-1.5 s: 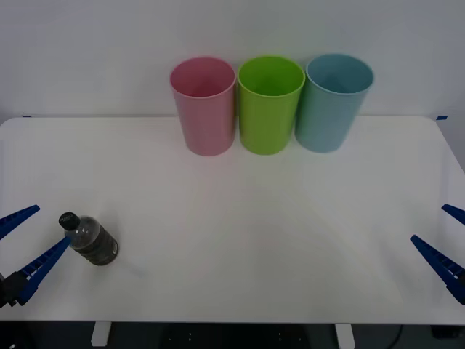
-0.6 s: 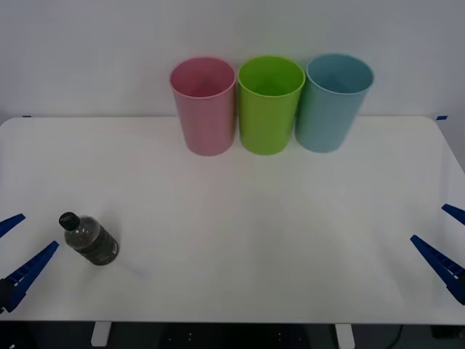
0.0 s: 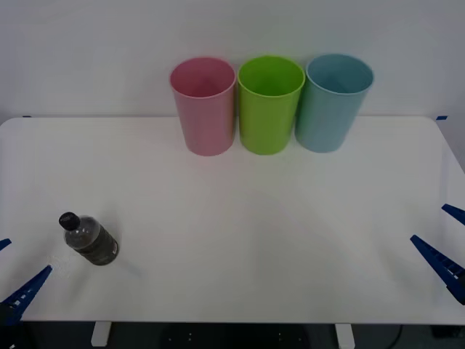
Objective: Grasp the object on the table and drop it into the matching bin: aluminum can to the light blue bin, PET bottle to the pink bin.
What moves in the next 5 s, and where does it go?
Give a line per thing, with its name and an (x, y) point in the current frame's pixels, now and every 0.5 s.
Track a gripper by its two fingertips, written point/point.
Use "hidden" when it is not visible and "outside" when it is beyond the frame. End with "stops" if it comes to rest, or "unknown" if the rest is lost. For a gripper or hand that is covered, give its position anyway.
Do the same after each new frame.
PET bottle with dark label: (90, 239) (90, 239) (90, 239) (90, 239) (90, 239) (90, 239) (90, 241) (80, 236) (64, 228) (58, 186) (55, 141)
robot's left gripper: (45, 265)/(8, 241) (56, 279)/(17, 258) (74, 271)/(38, 253) (93, 263)/(57, 244) (110, 252)/(74, 234) (115, 244)/(81, 227) (106, 239)/(90, 231) (97, 237)/(91, 233) (78, 223)/(71, 220) (58, 184)/(51, 183) (68, 135)/(61, 134)

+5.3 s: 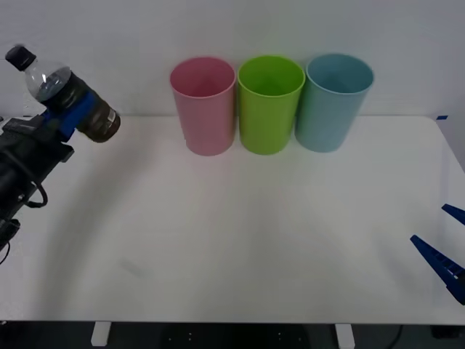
PET bottle with dark label: (69, 98) (105, 57) (146, 34) (175, 27) (196, 36) (204, 66) (210, 89) hidden hidden hidden hidden
robot's left gripper: (84, 94)/(77, 94) (116, 52)/(110, 51) (155, 30)/(148, 30) (186, 27)/(180, 26) (208, 24)/(201, 23) (212, 22)/(202, 20) (225, 26)/(187, 20) (206, 39)/(172, 35) (170, 63)/(138, 58) (124, 108)/(94, 93) (80, 163)/(50, 138)

